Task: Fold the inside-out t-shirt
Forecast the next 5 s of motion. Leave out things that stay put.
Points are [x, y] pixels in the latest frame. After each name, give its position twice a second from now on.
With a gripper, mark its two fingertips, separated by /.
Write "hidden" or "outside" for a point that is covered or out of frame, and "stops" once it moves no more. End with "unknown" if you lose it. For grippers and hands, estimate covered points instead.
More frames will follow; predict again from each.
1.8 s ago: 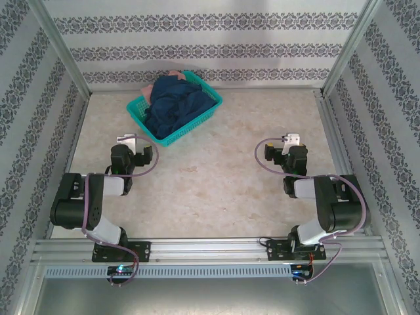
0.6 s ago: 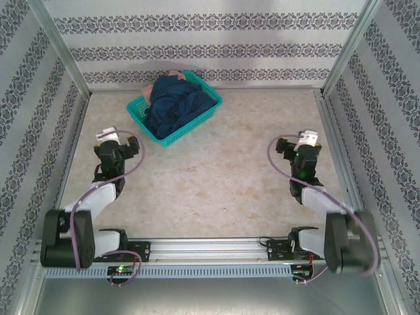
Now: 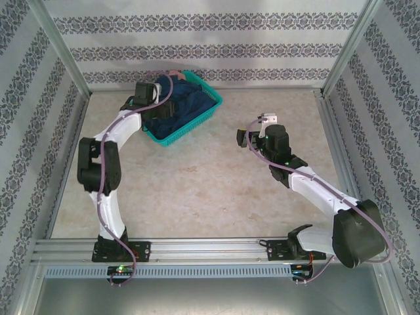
navy blue t-shirt: [177, 106] [177, 106] [195, 103] [233, 128] [253, 145] stops
teal plastic basket: [175, 108] [175, 108] [175, 108] [175, 108] [175, 108] [160, 111] [137, 115] [114, 114] [101, 112] stops
pink garment: [174, 97] [174, 97] [174, 97] [174, 97] [174, 97] [158, 101] [132, 107] [110, 109] [98, 109] stops
robot's left gripper: [153, 109]/[169, 109] [161, 95]/[161, 95] [182, 13]/[183, 13] [240, 73]/[243, 75] [180, 113]/[199, 125] [184, 125]/[194, 133] [171, 131]/[173, 133] [128, 117]/[132, 118] [138, 109]/[154, 109] [203, 158]/[215, 162] [214, 161]/[217, 162]
robot's right gripper: [242, 130]/[265, 129] [244, 136]/[266, 136] [247, 130]/[269, 131] [286, 126]/[313, 132] [271, 136]/[297, 138] [260, 135]/[285, 136] [257, 134]/[282, 135] [252, 136]/[275, 137] [269, 145]/[288, 150] [278, 177]/[293, 185] [279, 176]/[284, 179]

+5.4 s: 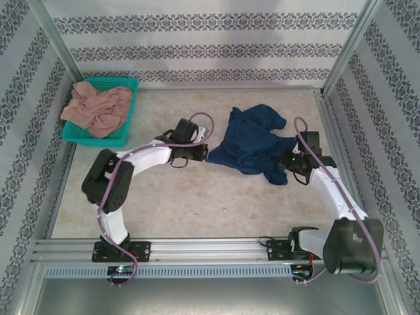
navy blue t-shirt: [254, 144] [247, 144] [243, 145] [231, 140] [212, 132] [193, 123] [201, 127] [209, 120] [215, 110] [217, 142] [210, 158]
robot's left gripper: [206, 154]/[206, 154] [188, 149]/[188, 149] [185, 149]/[185, 149] [164, 132]/[164, 132] [104, 59]/[104, 59] [60, 45]/[61, 45] [95, 41]/[95, 41] [102, 40]/[103, 40] [69, 54]/[69, 54] [126, 59]/[126, 59] [139, 112]/[154, 108]
robot's right gripper: [283, 160]/[284, 160] [261, 179]/[274, 184] [261, 185]/[270, 188] [259, 141]/[259, 142] [290, 65]/[290, 65] [288, 61]/[288, 61] [280, 64]/[281, 64] [285, 49]/[285, 49] [346, 63]/[347, 63] [272, 44]/[274, 44] [241, 108]/[255, 106]

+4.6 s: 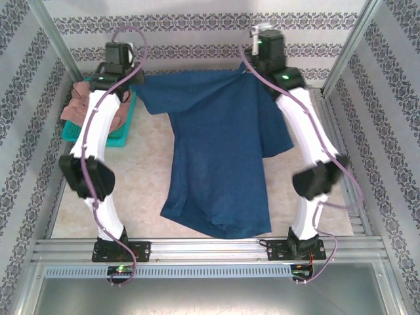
navy blue t-shirt: [217, 148] [209, 161] [209, 161] [209, 161] [215, 158] [220, 155] [220, 155] [220, 155] [219, 154] stops
robot's left gripper: [131, 70]/[135, 70] [141, 124]/[157, 119] [154, 161]/[170, 158] [154, 161]/[170, 158] [159, 174]/[175, 173] [167, 191]/[182, 192] [184, 206]/[192, 208] [180, 194]/[180, 194] [168, 193]/[168, 193] [166, 193]/[166, 193] [162, 188]/[162, 188]
robot's right gripper: [253, 51]/[261, 50] [250, 117]/[264, 117] [268, 142]/[282, 144] [273, 145]/[276, 145] [288, 104]/[295, 105] [261, 152]/[274, 152] [260, 183]/[273, 184] [265, 187]/[278, 190] [264, 200]/[277, 204] [262, 205]/[274, 208] [258, 206]/[266, 208]

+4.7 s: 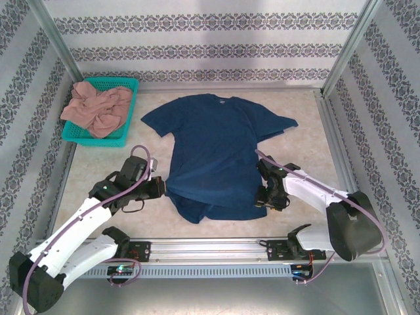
robot's left gripper: [164, 187]/[164, 187] [159, 195]/[160, 195] [172, 191]/[184, 196] [212, 199]/[216, 212] [217, 200]/[219, 207] [219, 198]/[220, 202] [219, 195]/[219, 195] [220, 193]/[220, 194] [217, 191]/[219, 194] [218, 192]/[218, 193] [220, 188]/[220, 189]
robot's right gripper: [260, 205]/[271, 208] [261, 205]/[264, 205] [264, 197]/[265, 198] [265, 195]/[266, 195] [265, 195]/[266, 195] [265, 195]/[266, 195] [265, 194]/[267, 194] [266, 189]/[268, 190] [266, 189]/[268, 189] [266, 189]/[268, 189] [268, 187]/[272, 188]

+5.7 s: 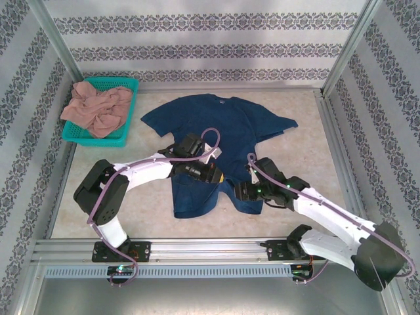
robot's left gripper: [221, 180]/[222, 180] [221, 180]/[222, 180] [218, 177]/[226, 181] [224, 177]/[234, 186] [228, 173]/[229, 174] [220, 164]/[220, 164] [217, 158]/[217, 158] [225, 149]/[225, 149] [218, 151]/[219, 151] [213, 152]/[213, 152] [214, 149]/[214, 149]
robot's right gripper: [238, 191]/[250, 190] [238, 183]/[238, 183] [239, 176]/[240, 176] [241, 173]/[241, 173] [243, 173]/[243, 173] [223, 198]/[230, 195] [244, 187]/[246, 187] [238, 177]/[247, 176] [219, 179]/[225, 175] [222, 173]/[229, 169] [207, 172]/[213, 167]

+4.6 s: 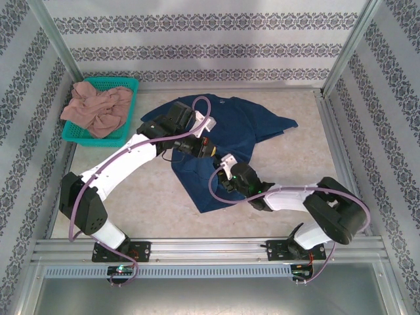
navy blue t-shirt: [215, 144] [214, 144] [216, 142] [217, 140] [218, 138] [219, 137] [214, 135] [205, 134] [202, 136] [201, 140] [201, 150]
robot's left gripper: [213, 151]/[214, 151] [213, 149]/[213, 149] [200, 144]/[200, 144] [206, 143]/[206, 143] [215, 125]/[215, 126] [204, 123]/[204, 123] [207, 124]/[207, 124] [209, 99]/[209, 99] [206, 97]/[206, 98] [192, 104]/[193, 104] [162, 107]/[162, 107]
robot's right gripper: [220, 173]/[226, 169] [205, 172]/[210, 167] [208, 163]/[215, 158] [211, 155]/[219, 151] [204, 150]/[217, 146] [209, 149]/[223, 146] [211, 142]/[226, 139] [208, 142]/[227, 138] [211, 148]/[223, 145] [215, 149]/[215, 148] [221, 156]/[221, 156]

